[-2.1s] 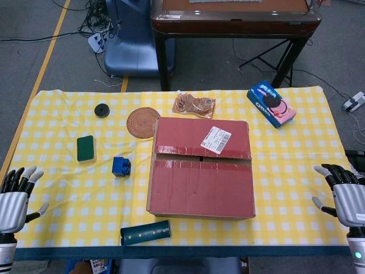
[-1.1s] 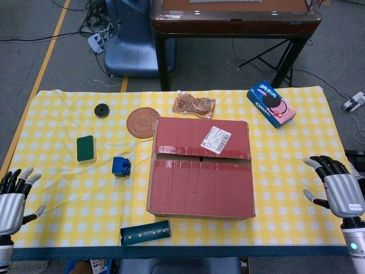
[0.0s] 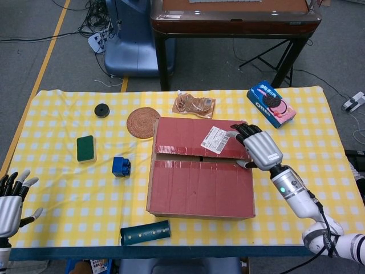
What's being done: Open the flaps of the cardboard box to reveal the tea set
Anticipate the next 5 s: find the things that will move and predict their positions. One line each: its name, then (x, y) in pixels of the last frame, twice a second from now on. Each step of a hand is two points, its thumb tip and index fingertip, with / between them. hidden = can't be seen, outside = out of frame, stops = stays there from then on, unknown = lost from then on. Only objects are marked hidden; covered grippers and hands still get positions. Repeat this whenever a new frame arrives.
right robot hand: (237, 162)/(227, 134) (237, 142)/(228, 112) (243, 116)/(237, 84) (254, 99)/(252, 67) (261, 96)/(260, 68) (260, 117)/(252, 100) (254, 144)/(241, 136) (241, 159)/(230, 155) (243, 164)/(232, 160) (250, 166)/(235, 163) (258, 175)/(237, 179)

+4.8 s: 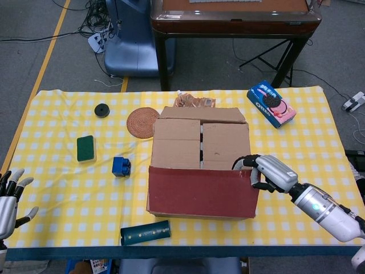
left robot hand: (38, 208)/(33, 179) (38, 207)/(33, 178) (39, 206)/(35, 177) (41, 203)/(39, 174) (59, 195)/(61, 169) (110, 186)/(121, 171) (165, 198)/(178, 190) (188, 199)/(200, 189) (203, 197)/(211, 186) (202, 196)/(207, 185) (202, 195)/(206, 184)
right robot hand: (254, 170)/(236, 170) (264, 182)/(239, 193) (269, 197)/(244, 213) (273, 195)/(248, 209) (278, 187)/(257, 194) (286, 176)/(275, 169) (294, 170)/(284, 163) (298, 170)/(288, 163) (303, 170)/(292, 163) (305, 170)/(295, 163) (306, 171)/(296, 164)

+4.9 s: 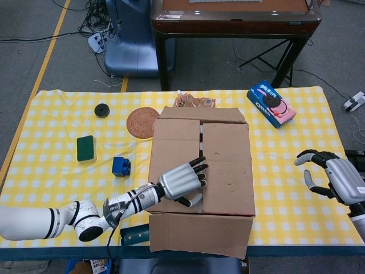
left robot hand: (201, 195)/(205, 185) (204, 192)/(207, 182) (184, 171)/(187, 161) (162, 155)/(164, 144) (142, 146)/(142, 135) (118, 145)/(117, 134) (89, 151)/(85, 138) (69, 164)/(63, 150) (64, 169)/(57, 155) (64, 169)/(58, 156) (62, 166)/(56, 153)
right robot hand: (306, 171)/(295, 164) (307, 171)/(297, 164) (306, 172)/(295, 165) (303, 173)/(292, 165) (299, 173)/(288, 166) (274, 172)/(264, 166) (236, 173)/(227, 166) (212, 176)/(202, 169) (204, 177)/(192, 172) (205, 177)/(196, 173) (212, 171)/(202, 166)

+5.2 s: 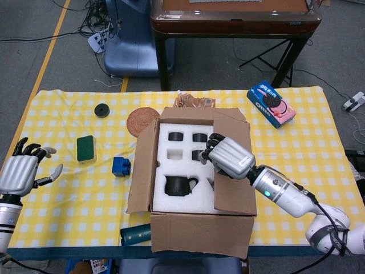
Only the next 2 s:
left robot hand: (62, 165)/(55, 151) (64, 164)/(58, 151) (68, 163)/(61, 149) (69, 164)/(62, 150) (59, 171)/(52, 153)
right robot hand: (215, 168)/(204, 163) (241, 155)/(229, 152) (277, 148)/(263, 147) (311, 151)/(296, 150) (318, 164)/(308, 146)

